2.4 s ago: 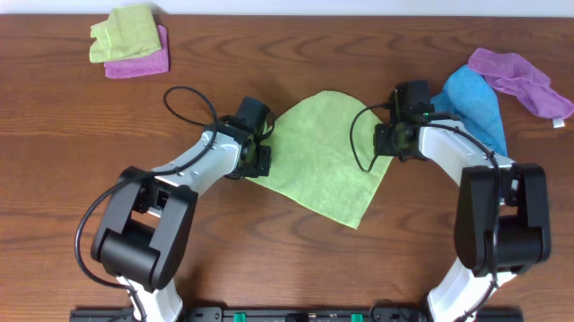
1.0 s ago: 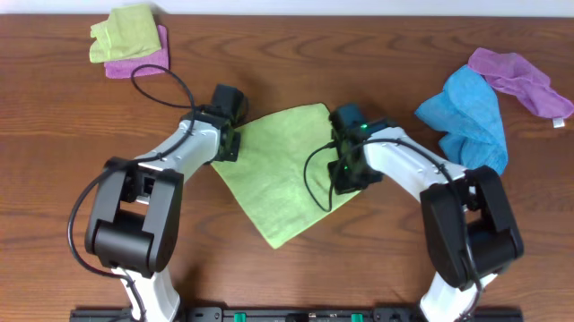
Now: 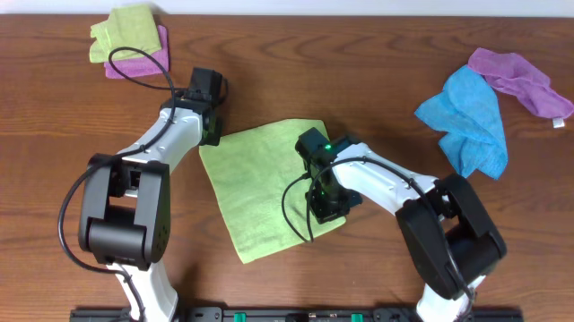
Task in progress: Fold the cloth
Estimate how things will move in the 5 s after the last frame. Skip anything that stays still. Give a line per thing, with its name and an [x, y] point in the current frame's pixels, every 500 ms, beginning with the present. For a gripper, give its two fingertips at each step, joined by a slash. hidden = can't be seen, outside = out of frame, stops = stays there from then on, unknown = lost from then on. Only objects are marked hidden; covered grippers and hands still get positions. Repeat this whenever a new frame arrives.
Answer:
green cloth: [273, 186] [276, 187] [279, 188] [281, 189] [281, 189] [281, 189] [281, 187] [281, 183] [282, 175] [284, 166] [284, 165]
robot's left gripper: [198, 131]/[199, 131] [199, 114]/[200, 114] [211, 141]/[212, 141] [232, 156]/[233, 156] [230, 167]/[231, 167] [228, 168]/[229, 168] [227, 160]/[228, 160] [229, 145]/[230, 145] [231, 134]/[232, 134] [241, 122]/[241, 122] [240, 123]/[240, 123]
robot's right gripper: [331, 219]/[331, 219] [313, 190]/[327, 184] [334, 138]/[334, 138] [334, 114]/[334, 114] [317, 124]/[317, 124] [310, 128]/[310, 128] [311, 133]/[311, 133] [323, 137]/[323, 137] [330, 134]/[330, 134] [334, 124]/[334, 124] [335, 134]/[335, 134]

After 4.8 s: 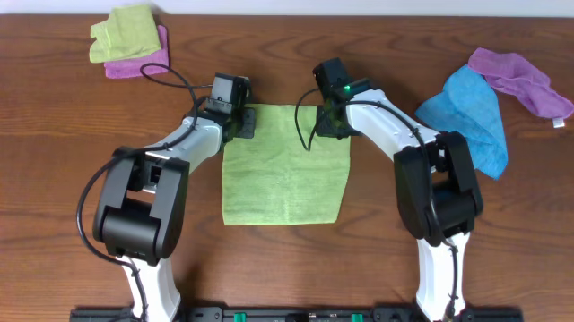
robot's left gripper: [243, 118]/[243, 118] [239, 123]/[240, 123] [232, 124]/[233, 124] [232, 124]/[232, 124] [229, 97]/[230, 97] [214, 96]/[215, 97] [194, 165]/[195, 165] [205, 210]/[206, 210] [207, 223]/[218, 220] [215, 224]/[225, 221] [220, 212]/[228, 209]
robot's right gripper: [336, 130]/[336, 130] [315, 143]/[315, 143] [323, 146]/[323, 146] [339, 132]/[342, 132] [331, 93]/[352, 91] [356, 98]/[378, 93] [389, 150]/[419, 146] [352, 217]/[378, 216] [343, 220]/[368, 220] stops

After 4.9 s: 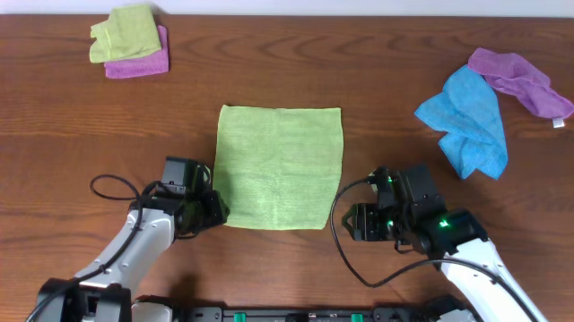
green cloth: [277, 167] [279, 166] [281, 162] [283, 157] stops
robot's left gripper: [219, 213]/[230, 209] [228, 213]/[229, 213] [230, 169]/[230, 169] [230, 159]/[230, 159] [230, 150]/[230, 150] stops
robot's right gripper: [344, 222]/[368, 221] [345, 223]/[370, 223] [345, 215]/[367, 216] [331, 226]/[349, 230] [316, 230]/[330, 233] [303, 238]/[317, 242] [298, 231]/[310, 235] [302, 223]/[310, 226] [302, 218]/[309, 221] [300, 218]/[308, 222] [297, 218]/[305, 222]

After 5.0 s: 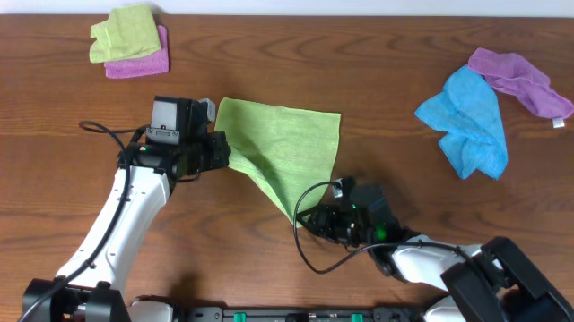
green cloth: [283, 154] [283, 154] [283, 152] [287, 147] [290, 140] [291, 134] [289, 131] [290, 128] [291, 122] stops
robot's left gripper: [229, 147]/[229, 147] [229, 147]/[229, 147] [228, 147]/[228, 147] [234, 154]/[234, 154] [239, 148]/[240, 148] [240, 148]/[241, 148] [237, 140]/[237, 139] [235, 132]/[235, 132] [235, 116]/[236, 116] [233, 108]/[233, 108] [233, 121]/[234, 121]
robot's right gripper: [297, 218]/[305, 222] [298, 219]/[300, 220] [302, 215]/[302, 215] [329, 194]/[329, 194] [349, 162]/[349, 162] [347, 161]/[347, 161] [341, 135]/[341, 135] [333, 118]/[333, 118] [330, 104]/[330, 104] [328, 97]/[328, 97] [330, 109]/[331, 109]

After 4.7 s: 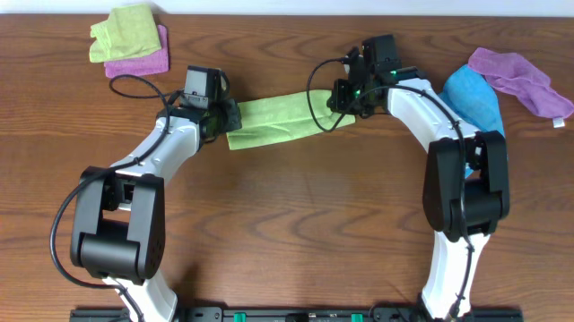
robot's left gripper: [232, 115]/[233, 115] [223, 123]/[241, 120] [223, 113]/[239, 111] [235, 91]/[236, 91] [247, 111]/[248, 111] [246, 119]/[246, 119] [244, 125]/[245, 125] stops
robot's right gripper: [330, 104]/[330, 104] [324, 107]/[346, 110] [335, 95]/[358, 98] [340, 89]/[363, 90] [354, 96]/[388, 100] [360, 98]/[395, 102] [352, 98]/[385, 102] [340, 104]/[366, 112] [333, 104]/[354, 115] [318, 104]/[333, 115] [328, 115]/[328, 115]

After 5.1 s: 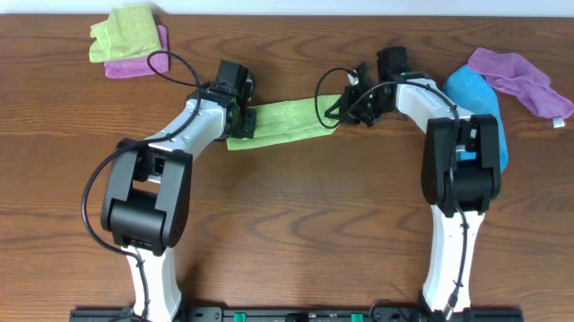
green cloth: [285, 122] [280, 121] [273, 122] [266, 122] [261, 123] [256, 122] [253, 122] [251, 123] stops
robot's left gripper: [243, 126]/[244, 126] [243, 126]/[244, 126] [243, 126]/[244, 126] [240, 124]/[241, 124] [236, 113]/[237, 113] [209, 92]/[209, 92] [165, 89]/[166, 89] [167, 89]/[168, 89] [165, 86]/[165, 86] [159, 86]/[159, 86] [159, 87]/[159, 86]
robot's right gripper: [328, 115]/[328, 115] [318, 106]/[318, 106] [288, 113]/[288, 113] [281, 114]/[281, 114] [279, 110]/[279, 110] [260, 114]/[260, 114] [247, 115]/[247, 115] [247, 123]/[247, 123] [219, 117]/[250, 121] [218, 103]/[247, 109] [240, 124]/[240, 124]

